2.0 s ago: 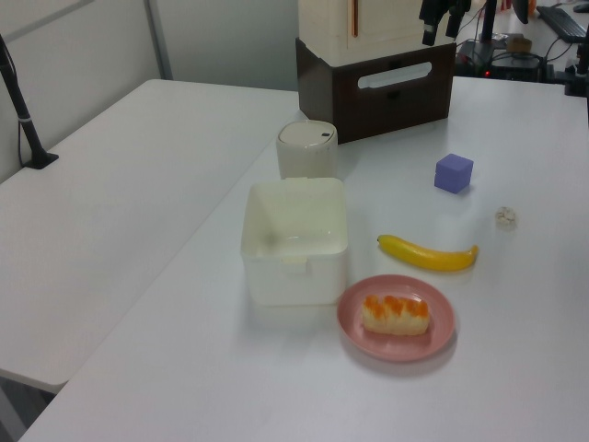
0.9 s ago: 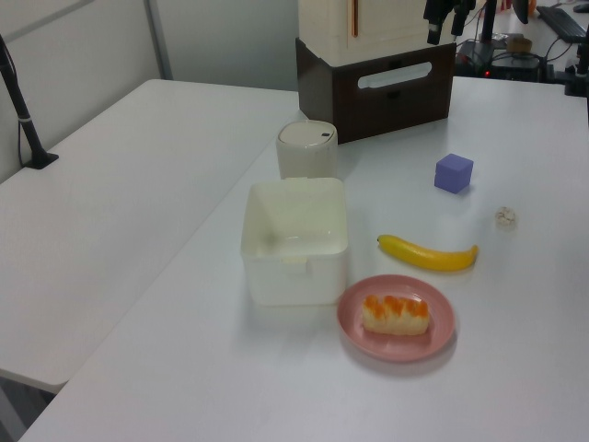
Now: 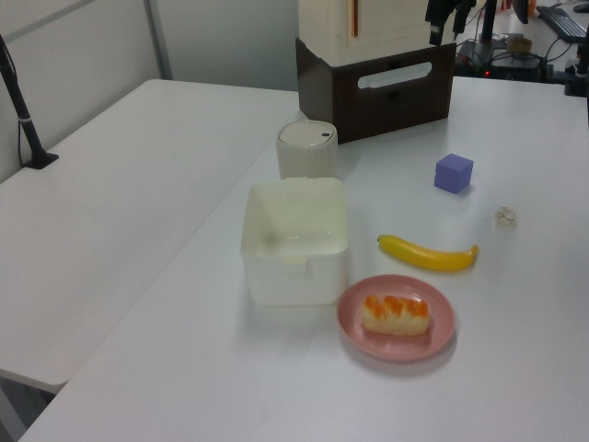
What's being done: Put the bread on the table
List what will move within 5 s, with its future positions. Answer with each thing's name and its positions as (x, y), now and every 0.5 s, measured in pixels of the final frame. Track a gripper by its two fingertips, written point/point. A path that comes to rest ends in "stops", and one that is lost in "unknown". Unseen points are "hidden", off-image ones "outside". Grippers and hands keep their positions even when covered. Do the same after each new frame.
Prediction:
gripper: (457, 34)/(435, 46) (462, 36)/(440, 49) (466, 38)/(447, 51) (448, 66)/(431, 83) (425, 121)/(413, 148) (421, 173)/(414, 209) (425, 225)/(427, 267) (426, 267)/(438, 312) (422, 287)/(437, 328) (424, 295)/(437, 327) (431, 312)/(433, 316)

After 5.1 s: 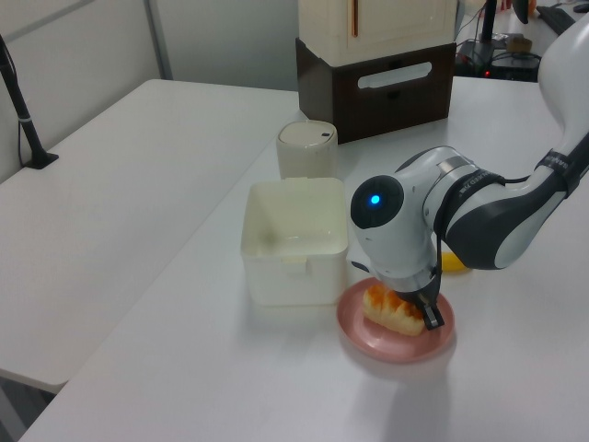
bread roll with orange top: (396, 310) (392, 309) (384, 302) (379, 297) (374, 283) (373, 260) (373, 233) (374, 197) (389, 170) (404, 174) (399, 197)
gripper: (432, 313)/(432, 314) (429, 310)/(430, 311) (419, 299)/(419, 300) (415, 291)/(415, 292) (409, 274)/(409, 275) (399, 235)/(399, 236) (396, 208)/(396, 209) (402, 189)/(402, 189) (419, 163)/(419, 164) (433, 165)/(433, 166) (428, 192)/(428, 193)

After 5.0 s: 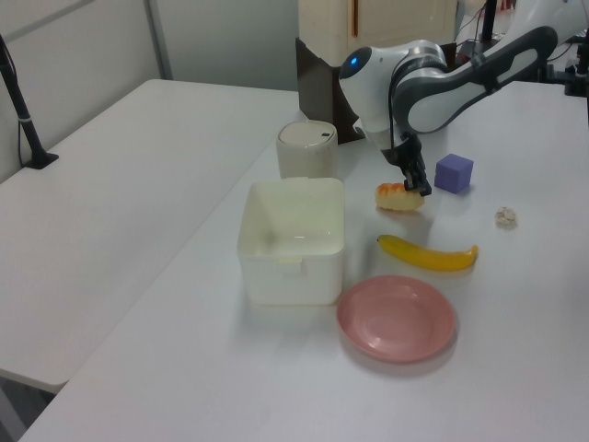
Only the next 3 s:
gripper: (428, 192)/(428, 193) (425, 176)/(425, 201) (420, 98)/(405, 123) (439, 35)/(417, 49) (457, 22)/(432, 31) (467, 18)/(441, 25) (455, 34)/(429, 40)

